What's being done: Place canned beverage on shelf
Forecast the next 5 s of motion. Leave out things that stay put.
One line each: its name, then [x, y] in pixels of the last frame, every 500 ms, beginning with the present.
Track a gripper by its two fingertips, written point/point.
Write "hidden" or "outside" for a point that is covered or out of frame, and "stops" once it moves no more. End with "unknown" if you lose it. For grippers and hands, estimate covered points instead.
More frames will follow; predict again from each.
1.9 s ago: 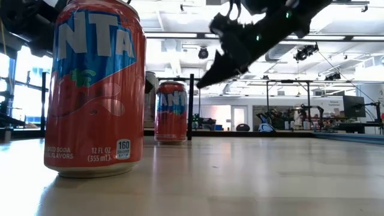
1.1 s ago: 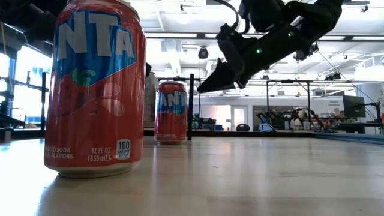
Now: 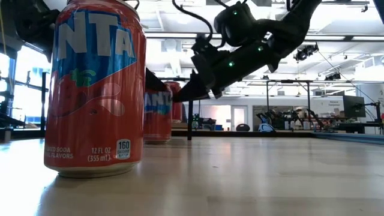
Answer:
robot's left gripper: [158, 87]/[165, 80] [160, 86]/[165, 83] [136, 67]/[134, 60] [95, 59]/[104, 58] [90, 68]/[102, 70] [88, 69]/[101, 71] [88, 77]/[103, 80] [88, 80]/[104, 84] [92, 81]/[108, 85] [93, 83]/[109, 87] [91, 77]/[108, 82]

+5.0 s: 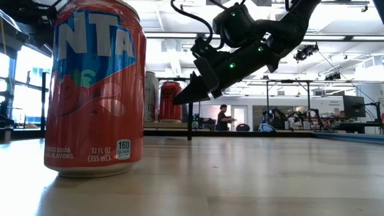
robot's left gripper: [91, 77]/[108, 82] [89, 64]/[107, 65] [108, 50]/[113, 48] [95, 81]/[96, 81] [85, 86]/[85, 86] [82, 82]/[82, 82] [92, 80]/[92, 80] [91, 90]/[91, 90] [91, 91]/[91, 91] [97, 91]/[97, 91] [91, 90]/[91, 90]

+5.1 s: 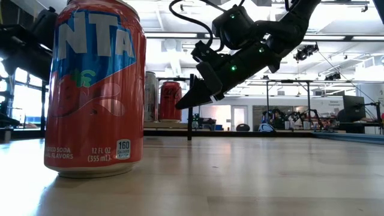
robot's left gripper: [101, 92]/[101, 92] [91, 93]/[91, 93] [97, 97]/[97, 97] [92, 92]/[92, 92] [93, 87]/[93, 87] [100, 83]/[100, 83] [101, 86]/[101, 86] [105, 84]/[105, 84] [125, 68]/[125, 68] [111, 68]/[111, 68] [107, 64]/[107, 64]
robot's right gripper: [176, 107]/[176, 107] [176, 107]/[176, 107] [176, 107]/[176, 107] [176, 107]/[176, 107] [176, 107]/[176, 107] [176, 107]/[176, 107] [176, 107]/[176, 107] [176, 107]/[176, 107] [172, 89]/[172, 89] [185, 67]/[185, 67] [177, 36]/[177, 36]

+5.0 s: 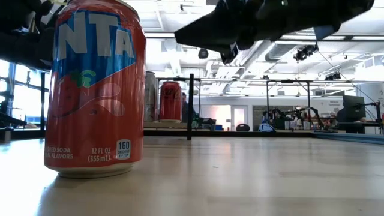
red Fanta can: [95, 87] [95, 87] [95, 87] [95, 87] [97, 88] [103, 91] [100, 92] [90, 89] [107, 100] [128, 104] [116, 107]
robot's left gripper: [107, 64]/[107, 64] [107, 64]/[107, 64] [106, 64]/[106, 64] [106, 65]/[106, 65] [106, 65]/[106, 65] [106, 65]/[106, 65] [106, 65]/[106, 65] [106, 65]/[106, 65] [106, 65]/[106, 65] [107, 64]/[107, 64] [110, 37]/[110, 37]
robot's right gripper: [177, 36]/[177, 36] outside/[185, 2] outside/[169, 8] outside/[136, 15] outside/[122, 28] [91, 1]/[125, 35] [86, 10]/[120, 43] [82, 15]/[106, 39] [98, 42]/[108, 53] [124, 67]/[127, 73] [136, 62]/[134, 69]

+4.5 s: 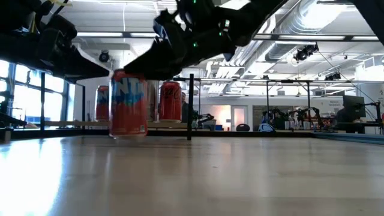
red Fanta can: [128, 104] [116, 107] [104, 110] [97, 112] [96, 112] [96, 112] [96, 112] [96, 112] [96, 112] [95, 112] [88, 111]
robot's left gripper: [107, 64]/[107, 64] [110, 37]/[110, 37] [108, 30]/[108, 30] [103, 29]/[103, 29] [102, 27]/[102, 27] [101, 26]/[101, 26] [97, 38]/[97, 38] [104, 56]/[103, 49] [99, 75]/[95, 68] [98, 85]/[94, 80] [93, 84]/[88, 82]
robot's right gripper: [124, 67]/[127, 73] [136, 62]/[134, 69] [114, 73]/[113, 78] [97, 79]/[98, 84] [96, 65]/[98, 71] [104, 66]/[105, 66] [161, 59]/[161, 59] [179, 62]/[179, 62] [180, 63]/[180, 63] stops

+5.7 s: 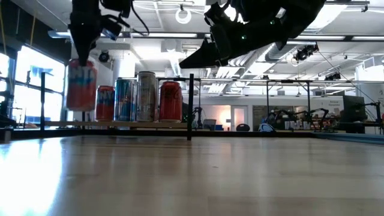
red Fanta can: [82, 85] [90, 91] [93, 98] [94, 100] stops
robot's left gripper: [77, 62]/[77, 59] [85, 68]/[88, 68] [91, 78]/[96, 78] [90, 79]/[95, 78] [92, 79]/[97, 79] [85, 65]/[90, 67] [82, 66]/[87, 66] [102, 60]/[103, 60] [127, 38]/[127, 38] [121, 43]/[121, 43] [118, 50]/[118, 50]
robot's right gripper: [180, 65]/[180, 65] [180, 65]/[180, 65] [180, 65]/[180, 65] [180, 66]/[180, 66] [180, 66]/[180, 66] [180, 66]/[180, 66] [180, 67]/[180, 67] [186, 65]/[186, 65] [206, 75]/[206, 75] [239, 62]/[239, 62] [266, 55]/[266, 55]

